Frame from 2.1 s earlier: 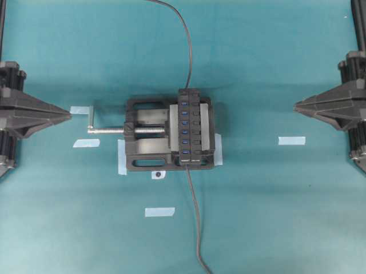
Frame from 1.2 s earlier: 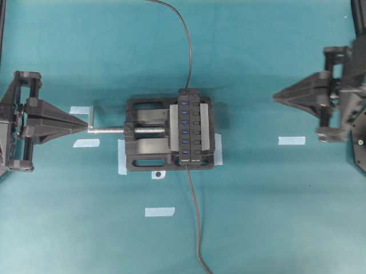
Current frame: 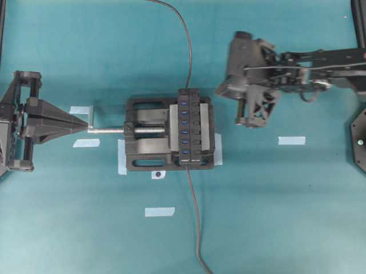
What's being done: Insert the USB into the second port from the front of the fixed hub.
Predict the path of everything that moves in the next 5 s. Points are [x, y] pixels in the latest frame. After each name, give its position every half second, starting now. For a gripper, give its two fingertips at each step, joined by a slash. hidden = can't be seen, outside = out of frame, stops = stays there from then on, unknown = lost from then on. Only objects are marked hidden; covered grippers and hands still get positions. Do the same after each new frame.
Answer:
black USB plug with cable: [185, 92] [185, 92] [185, 92] [185, 92] [185, 92] [185, 92] [185, 92] [184, 92] [184, 91] [184, 91] [184, 109]
robot's left gripper: [93, 129]/[93, 130] [93, 129]/[93, 130] [93, 129]/[92, 130] [92, 128]/[91, 130] [91, 128]/[91, 129] [91, 128]/[91, 130] [91, 128]/[91, 130] [91, 128]/[91, 129] [87, 127]/[87, 129] stops
robot's right gripper: [219, 90]/[219, 90] [202, 87]/[202, 87] [199, 88]/[199, 83] [190, 102]/[196, 67] [183, 99]/[189, 64] [183, 99]/[190, 66] [184, 95]/[187, 78] [185, 91]/[185, 88] [183, 87]/[184, 84] [183, 93]/[184, 90] [183, 115]/[183, 111]

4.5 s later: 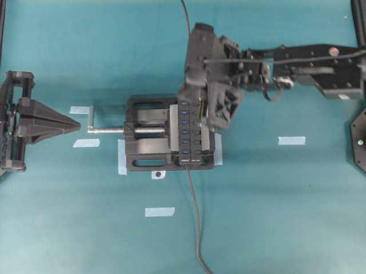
black USB plug with cable: [184, 91] [184, 108] [184, 125] [184, 132] [185, 136] [185, 139] stops
robot's right gripper: [183, 92]/[184, 89] [183, 114]/[183, 111] [184, 127]/[184, 124] [185, 135]/[185, 132] [184, 137]/[185, 134] [186, 138]/[187, 135] [186, 139]/[186, 136] [187, 141]/[187, 138] [189, 143]/[190, 140] [189, 143]/[190, 140] [188, 156]/[191, 133]

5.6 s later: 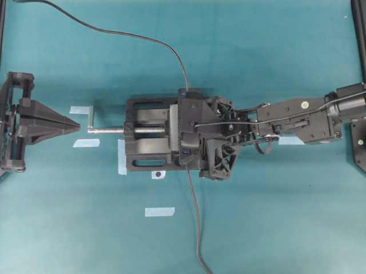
robot's right gripper: [187, 162]/[191, 130] [197, 156]/[201, 123] [214, 153]/[217, 119] [226, 152]/[228, 116] stops

